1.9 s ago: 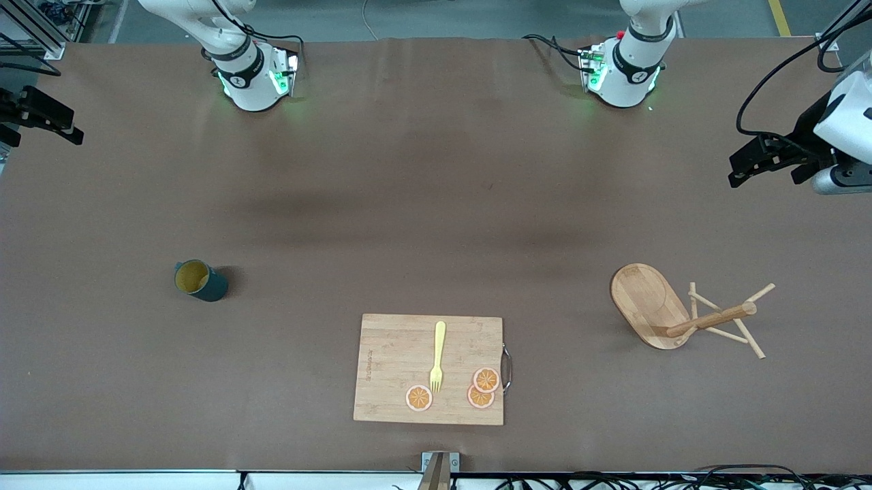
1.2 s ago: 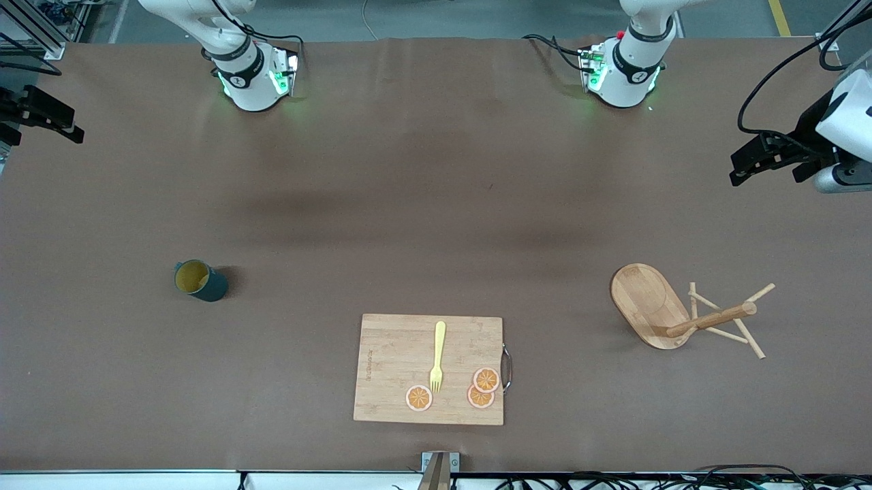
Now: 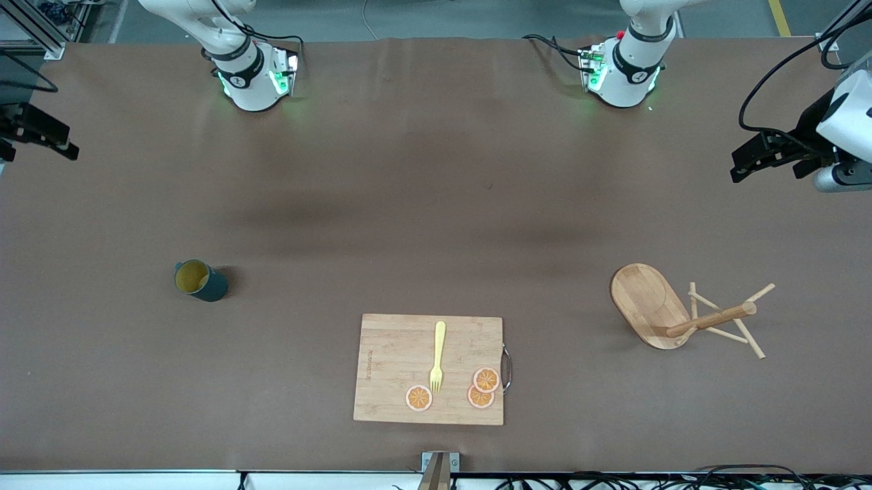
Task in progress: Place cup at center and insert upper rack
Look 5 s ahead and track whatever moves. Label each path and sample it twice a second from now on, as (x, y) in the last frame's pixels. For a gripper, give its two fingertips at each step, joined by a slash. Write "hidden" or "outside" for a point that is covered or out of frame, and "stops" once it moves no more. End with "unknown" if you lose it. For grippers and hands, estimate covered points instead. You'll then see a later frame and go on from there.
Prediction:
teal mug: (200, 280) (200, 280) (200, 280) (200, 280) (199, 282) (226, 273) (307, 254) (409, 238) (471, 241) (472, 247) (467, 251)
robot's left gripper: (736, 178)/(793, 174) (740, 180)/(797, 176) (741, 180)/(798, 176) (741, 180)/(799, 176) (742, 189)/(798, 185) (741, 190)/(797, 186) (732, 195)/(787, 191) (727, 193)/(783, 190) (715, 187)/(772, 185) (719, 181)/(776, 179) (690, 168)/(746, 165)
robot's right gripper: (15, 158)/(75, 156) (61, 239)/(110, 240) (136, 266)/(174, 268) (152, 278)/(186, 279) (167, 283)/(181, 282) (194, 274)/(195, 274) (283, 250)/(284, 250) (400, 226)/(401, 226) (468, 222)/(469, 223) (457, 235)/(458, 236) (449, 244)/(450, 245)

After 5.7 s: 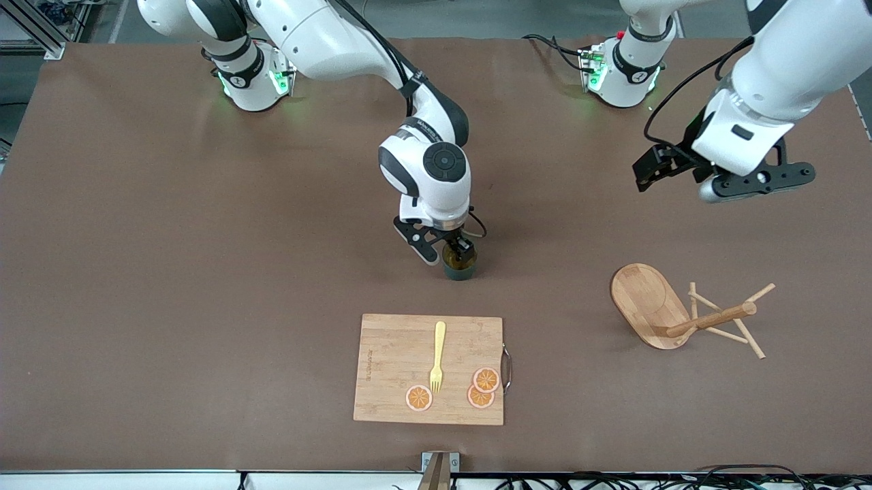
robot's left gripper: (640, 187)/(692, 178) (594, 198)/(645, 186) (562, 213)/(612, 199) (498, 225)/(540, 208) (450, 220)/(482, 204) (436, 234)/(462, 217) (428, 235)/(452, 218) (427, 235)/(452, 219) (427, 236)/(452, 220) (431, 239)/(456, 223) (433, 238)/(461, 226)
robot's right gripper: (435, 233)/(458, 257) (394, 236)/(426, 259) (270, 257)/(312, 267) (130, 250)/(175, 248) (72, 218)/(124, 217) (61, 216)/(115, 215) (58, 195)/(113, 194) (40, 163)/(98, 163) (27, 146)/(87, 146) stops

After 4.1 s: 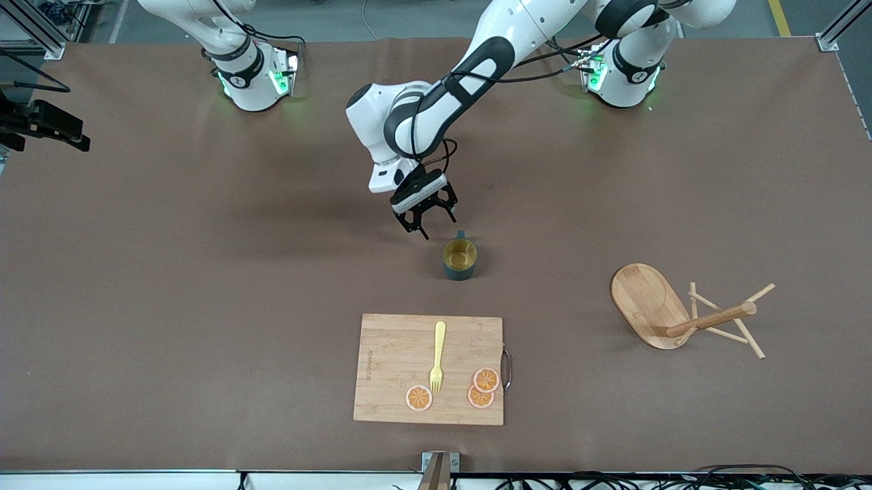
robot's left gripper: (428, 236)/(453, 221) (432, 239)/(457, 224) (434, 237)/(462, 225) (430, 231)/(459, 226) (434, 217)/(464, 217) (453, 224)/(483, 224) (443, 229)/(473, 228) (441, 234)/(469, 232) (448, 238)/(460, 237) (449, 240)/(457, 239) (440, 231)/(448, 229)

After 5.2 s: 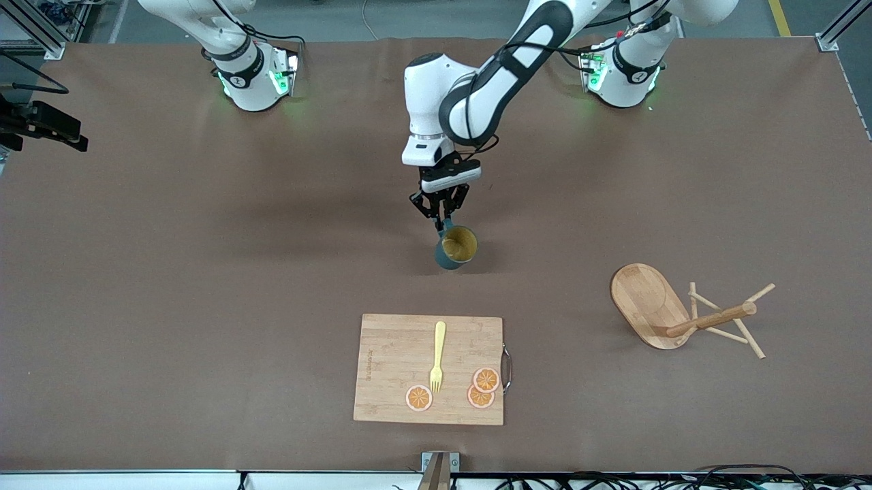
teal mug: (456, 246) (504, 261) (551, 272) (593, 269) (636, 266) (652, 273) (668, 281) (683, 289) (686, 293) (690, 297) (691, 301)
robot's left gripper: (439, 228)/(447, 226) (472, 238)/(479, 233) (533, 256)/(538, 249) (587, 257)/(590, 249) (644, 254)/(646, 245) (683, 254)/(683, 246) (692, 265)/(690, 256) (706, 280)/(704, 271) (710, 285)/(707, 275) (713, 287)/(709, 278) (719, 293)/(715, 284)
robot's right gripper: (23, 145)/(83, 145) (26, 145)/(86, 146) (27, 146)/(87, 146) (17, 144)/(77, 146) (8, 135)/(68, 133) (8, 130)/(67, 130) stops

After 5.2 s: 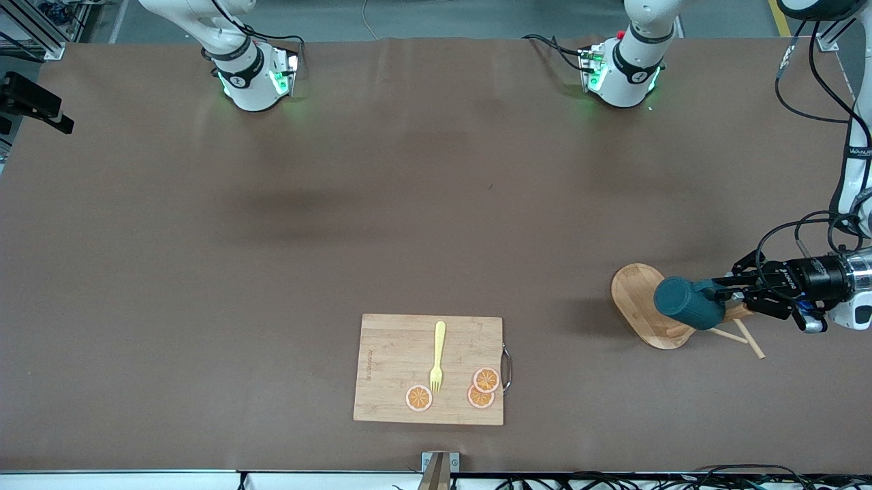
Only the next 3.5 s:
robot's left gripper: (718, 294)/(714, 285) (733, 306)/(716, 273) (751, 279)/(736, 239) (667, 231)/(698, 205) (669, 218)/(726, 208) (739, 169)/(802, 165) (727, 152)/(786, 148) (731, 153)/(789, 149)

